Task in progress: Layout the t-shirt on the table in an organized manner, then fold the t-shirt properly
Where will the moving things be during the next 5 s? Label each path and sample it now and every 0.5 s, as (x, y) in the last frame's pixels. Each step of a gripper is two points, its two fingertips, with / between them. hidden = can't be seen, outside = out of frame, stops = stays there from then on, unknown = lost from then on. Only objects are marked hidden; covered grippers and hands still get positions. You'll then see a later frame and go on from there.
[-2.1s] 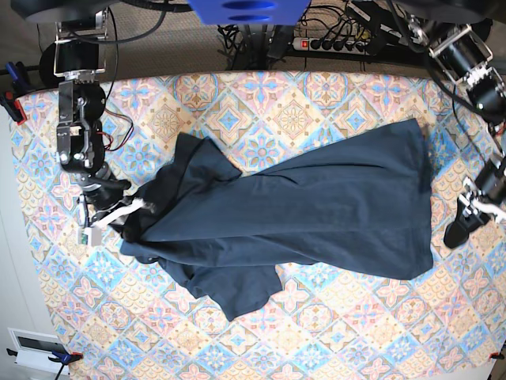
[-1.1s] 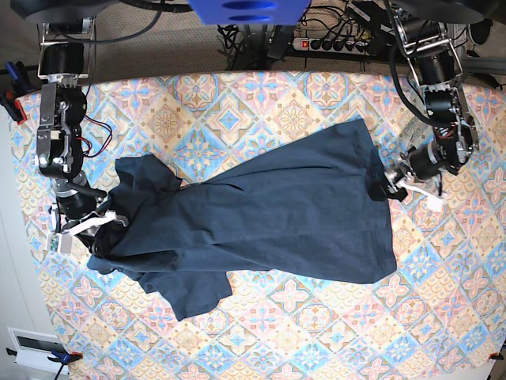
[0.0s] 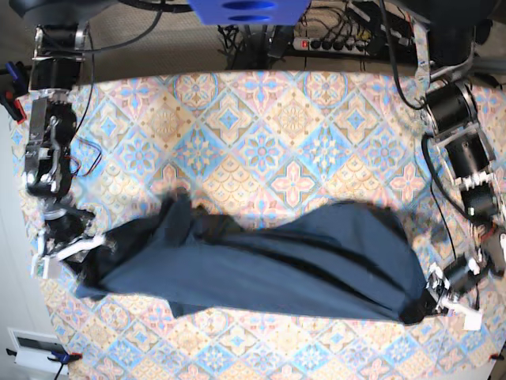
dark blue t-shirt: (266, 261) (252, 269) (248, 221) (253, 199) (253, 199) (252, 197) (251, 196) stops
robot's left gripper: (402, 309)/(402, 309) (399, 345)/(399, 345) (384, 154)/(384, 155) (388, 114)/(387, 114) (391, 116)/(387, 117) (409, 137)/(391, 144) (382, 112)/(366, 121) (374, 108)/(356, 116) (378, 111)/(361, 121) (351, 129)/(351, 129) (365, 109)/(365, 109)
robot's right gripper: (103, 268)/(101, 268) (85, 290)/(84, 290) (109, 225)/(108, 225) (114, 186)/(113, 187) (89, 196)/(87, 196) (88, 193)/(86, 193) (89, 186)/(88, 186) (89, 187)/(87, 187) (89, 187)/(88, 187) (89, 187)/(88, 187) (78, 189)/(77, 189)

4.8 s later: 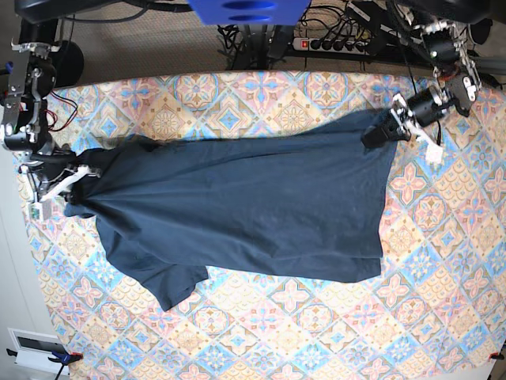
dark blue t-shirt: (246, 205) (249, 186) (241, 184) (236, 182) (236, 182) (236, 182) (236, 182) (236, 182) (236, 182) (233, 183) (232, 222)
robot's left gripper: (365, 139)/(365, 139) (372, 100)/(371, 100) (382, 111)/(378, 113) (396, 154)/(393, 156) (359, 171)/(351, 181) (342, 192)/(335, 201) (358, 292)/(358, 292) (354, 257)/(343, 280) (356, 229)/(339, 255) (315, 246)/(315, 246) (369, 331)/(369, 331)
robot's right gripper: (83, 189)/(82, 189) (82, 178)/(80, 178) (79, 180)/(77, 180) (62, 197)/(61, 197) (62, 197)/(61, 196) (62, 197)/(61, 197) (62, 198)/(61, 197) (62, 198)/(61, 198) (62, 198)/(61, 198) (60, 204)/(59, 204) (69, 201)/(68, 201)

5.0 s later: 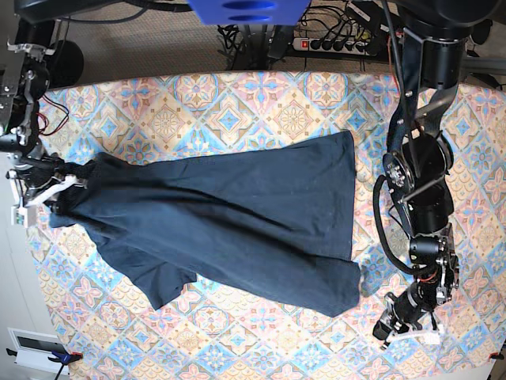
robot's left gripper: (369, 331)/(369, 331) (351, 280)/(333, 290) (364, 185)/(351, 190) (342, 145)/(331, 150) (338, 134)/(324, 144) (325, 126)/(317, 141) (321, 141)/(323, 156) (351, 172)/(349, 176) (350, 173)/(350, 173) (336, 139)/(330, 152) (327, 142)/(324, 156)
robot's right gripper: (69, 201)/(68, 201) (79, 197)/(77, 197) (78, 200)/(77, 200) (78, 209)/(77, 209) stops

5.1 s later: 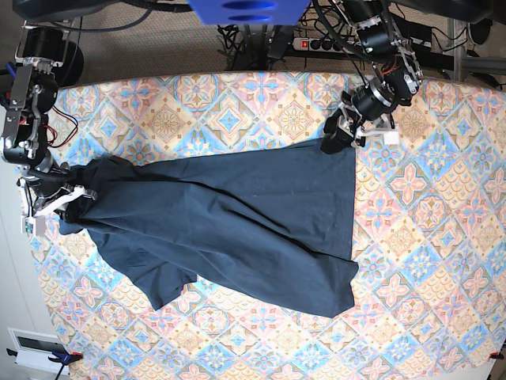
dark blue t-shirt: (230, 223) (230, 223) (230, 223) (230, 223) (230, 223) (231, 222) (237, 217) (250, 210) stops
robot's left gripper: (325, 137)/(322, 151) (336, 143)/(334, 158) (329, 156)/(328, 161) (333, 135)/(331, 149) (340, 132)/(338, 147) (335, 149)/(333, 159) (395, 175)/(395, 176) (416, 168)/(416, 168) (417, 173)/(417, 173) stops
robot's right gripper: (80, 209)/(79, 208) (80, 209)/(79, 209) (81, 210)/(80, 210) (80, 210)/(79, 210) (81, 211)/(79, 211) (83, 200)/(82, 199) (84, 201)/(80, 200) (103, 162)/(83, 160) (129, 130)/(109, 129) (130, 130)/(111, 127) (145, 140)/(143, 140)

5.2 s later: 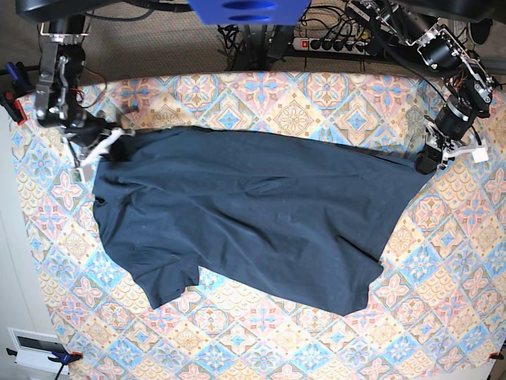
dark blue t-shirt: (250, 210) (245, 220) (235, 255) (233, 318) (236, 323) (245, 275) (267, 223) (259, 197) (260, 193) (281, 157) (354, 139)
robot's left gripper: (419, 172)/(419, 173) (428, 198)/(428, 199) (408, 293)/(408, 294) outside outside (433, 279)/(432, 279) (453, 174)/(453, 175) (451, 148)/(450, 149) (458, 154)/(458, 154) outside outside
robot's right gripper: (131, 147)/(129, 147) (89, 174)/(88, 174) (94, 276)/(93, 277) outside outside (92, 278)/(90, 279) (113, 168)/(112, 169) (89, 114)/(88, 115) (85, 124)/(84, 125) outside outside

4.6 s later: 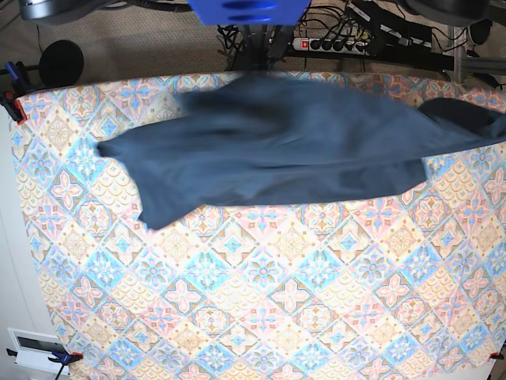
dark blue t-shirt: (286, 148) (371, 137) (441, 143) (365, 214) (324, 243) (317, 249) (317, 250) (317, 250) (312, 252) (272, 261) (242, 263)
robot's left gripper: outside outside (492, 267)/(491, 267) outside outside (395, 289)/(383, 292) (407, 233)/(387, 252) (376, 228)/(358, 249) (319, 281)/(319, 281) (174, 378)/(174, 378) (200, 336)/(184, 334)
robot's right gripper: outside (26, 146)/(25, 146) (108, 149)/(108, 150) (114, 163)/(114, 164) (129, 154)/(126, 158) (129, 154)/(125, 157) (142, 148)/(139, 151) (141, 148)/(138, 152) (140, 149)/(137, 152) (107, 153)/(104, 156) (124, 136)/(120, 139)

